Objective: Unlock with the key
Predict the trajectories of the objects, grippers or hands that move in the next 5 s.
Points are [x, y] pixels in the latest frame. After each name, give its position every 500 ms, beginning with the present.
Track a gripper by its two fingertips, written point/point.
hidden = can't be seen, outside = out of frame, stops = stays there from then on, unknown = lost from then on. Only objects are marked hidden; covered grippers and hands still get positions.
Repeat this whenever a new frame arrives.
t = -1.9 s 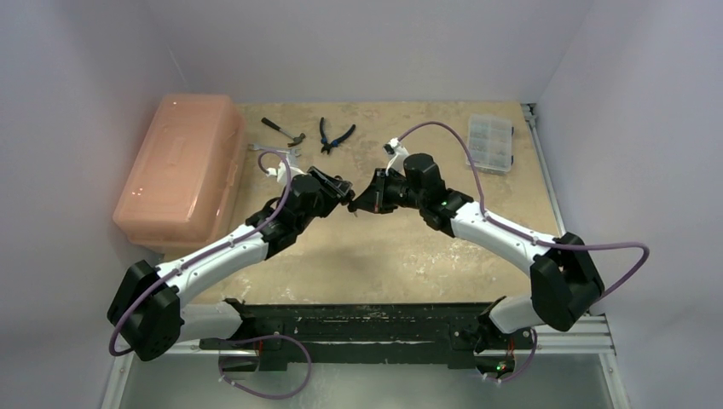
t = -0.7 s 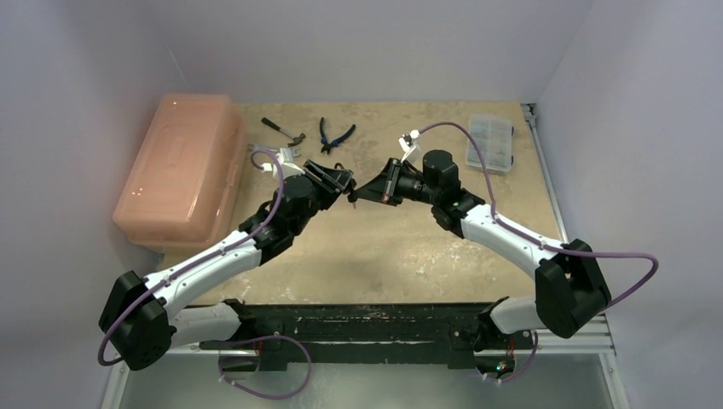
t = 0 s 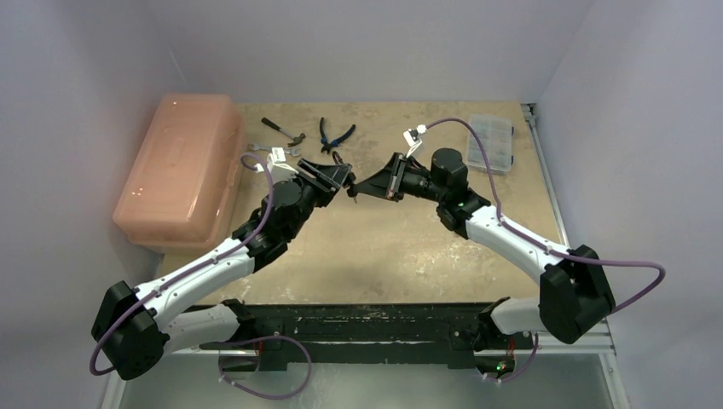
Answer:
orange padlock: [343, 169] [351, 178] [358, 185] [355, 189] [355, 190] [354, 189] [356, 186] [359, 190] [357, 199] [357, 203] [354, 206]
bunch of black-headed keys: [352, 191] [363, 199] [369, 203] hidden hidden hidden hidden hidden hidden hidden hidden
robot's left gripper: [346, 177]/[352, 170] [353, 185]/[358, 178] [360, 193]/[365, 185] [358, 195]/[363, 187] [356, 196]/[361, 187] [356, 195]/[361, 185] [351, 199]/[359, 184] [341, 203]/[353, 183] [342, 204]/[354, 185] [352, 192]/[354, 187] [350, 191]/[353, 186]
robot's right gripper: [357, 186]/[357, 186] [363, 190]/[367, 189] [364, 197]/[375, 191] [358, 197]/[371, 191] [354, 198]/[369, 195] [355, 194]/[362, 192] [354, 196]/[360, 193] [362, 199]/[368, 196] [360, 208]/[365, 204] [358, 213]/[363, 209] [357, 213]/[361, 210]

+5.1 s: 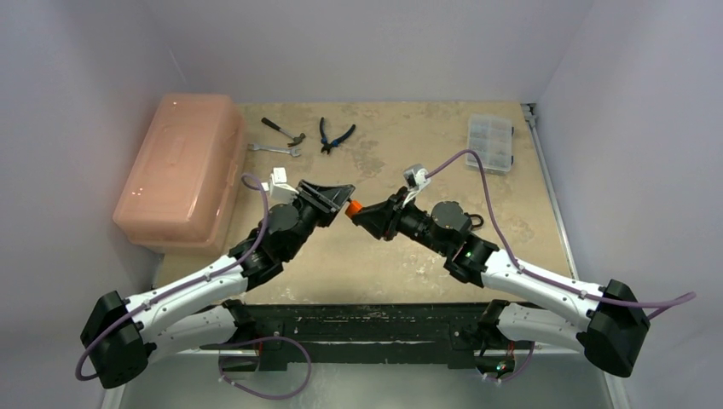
orange padlock: [352, 207] [347, 211] [345, 209] [344, 211] [344, 213] [345, 217] [345, 214] [358, 210] [361, 215] [349, 208] [338, 211]
robot's left gripper: [349, 191]/[351, 187] [344, 193]/[345, 193] [347, 197]/[351, 200] [342, 189]/[347, 189] [343, 190]/[346, 191] [348, 192]/[352, 196] [330, 185]/[350, 202] [291, 181]/[324, 190] [290, 203]/[324, 212] stops
robot's right gripper: [355, 214]/[359, 211] [350, 217]/[352, 214] [349, 214]/[351, 211] [350, 217]/[352, 214] [349, 221]/[350, 217] [349, 226]/[349, 222] [348, 224]/[349, 221] [360, 212]/[364, 212] [362, 220]/[367, 221] [348, 210]/[352, 212] [338, 214]/[341, 217]

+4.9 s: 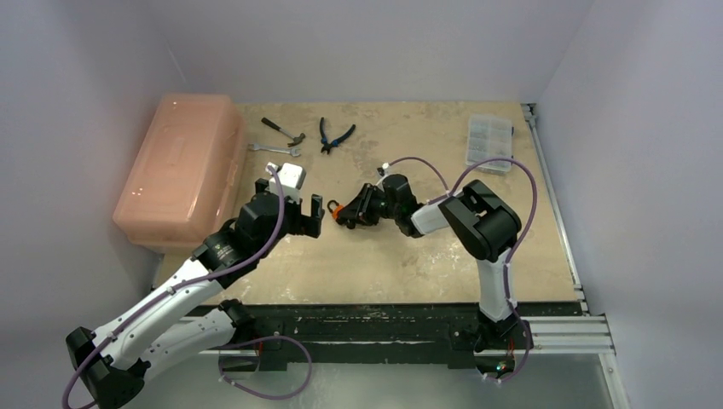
orange padlock: [338, 211] [342, 207] [350, 206] [351, 202] [350, 202] [347, 205] [344, 212] [347, 222] [350, 223] [348, 214] [344, 205]
bunch of black-headed keys: [350, 224] [354, 222] [361, 221] [363, 219] [364, 219] [361, 222] [358, 226] [360, 234] [364, 236] [361, 228] [357, 219]
robot's left gripper: [289, 200]/[323, 210] [295, 201]/[326, 209] [322, 202]/[347, 198] [335, 190]/[353, 180] [345, 187]/[356, 180] [357, 181]/[364, 178] [352, 183]/[364, 184] [356, 204]/[367, 205] [357, 199]/[369, 200] [337, 165]/[360, 167] [294, 149]/[324, 153]
robot's right gripper: [339, 214]/[342, 216] [338, 211]/[342, 213] [350, 212]/[354, 212] [352, 208]/[357, 208] [352, 207]/[356, 207] [349, 213]/[352, 212] [345, 213]/[348, 214] [349, 226]/[352, 227] [354, 227]/[357, 230] [349, 217]/[352, 219] [333, 194]/[347, 204]

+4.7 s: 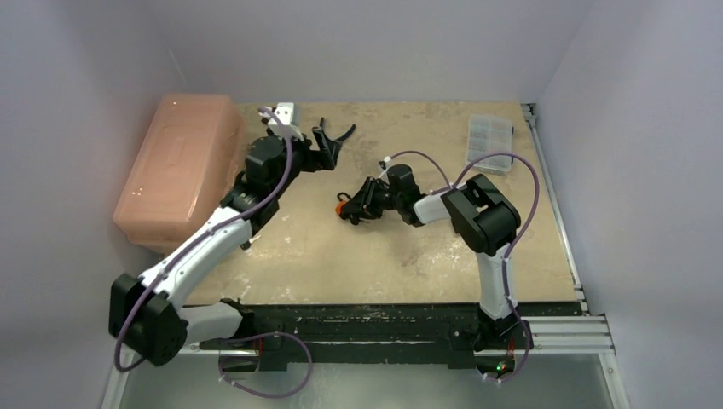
single black-headed key: [249, 243] hidden hidden hidden hidden [249, 243] [249, 243] [249, 243] hidden hidden [282, 235]
robot's left gripper: [312, 141]/[339, 143] [288, 163]/[318, 168] [270, 166]/[302, 167] [249, 198]/[279, 189] [250, 232]/[272, 217] [227, 192]/[255, 180] [220, 200]/[248, 189] stops
robot's right gripper: [343, 209]/[347, 211] [341, 193]/[359, 202] [351, 190]/[376, 191] [332, 212]/[357, 204] [348, 222]/[372, 214] [291, 230]/[305, 223] [243, 235]/[250, 235] [228, 242]/[233, 243] [234, 241]/[239, 242] [281, 240]/[285, 241] [281, 241]/[291, 238]

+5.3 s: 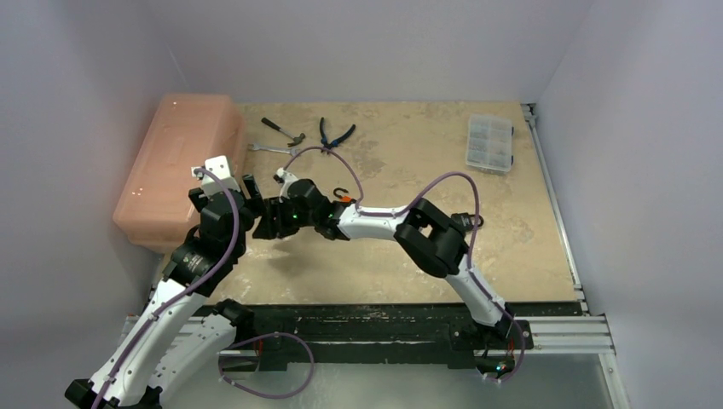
robot's right gripper: [254, 234]/[267, 231] [269, 230]/[279, 230] [272, 223]/[281, 223] [264, 205]/[274, 208] [273, 210]/[282, 214] [308, 225]/[317, 228] [279, 210]/[301, 200] [284, 214]/[303, 200] [282, 215]/[294, 205] [282, 214]/[291, 207] [283, 215]/[290, 209]

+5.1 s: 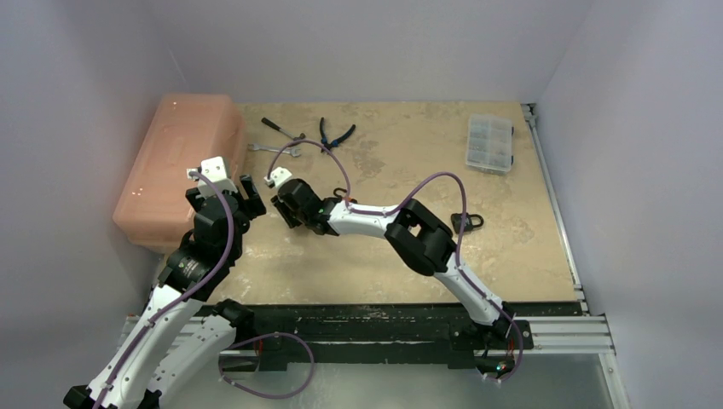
robot's left gripper: [224, 195]/[253, 187] [230, 195]/[260, 189] [278, 197]/[301, 200] [318, 196]/[331, 200] [339, 200]/[347, 203] [346, 206]/[352, 206] [351, 209]/[355, 208] [352, 208]/[352, 208] [348, 206]/[348, 206] stops
robot's right gripper: [284, 215]/[290, 210] [302, 224]/[309, 219] [325, 220]/[331, 214] [343, 209]/[349, 203] [345, 210]/[352, 203] [347, 213]/[353, 205] [346, 216]/[351, 207] [342, 220]/[353, 204] [350, 233]/[365, 208] [351, 226]/[359, 212] [352, 221]/[352, 220]

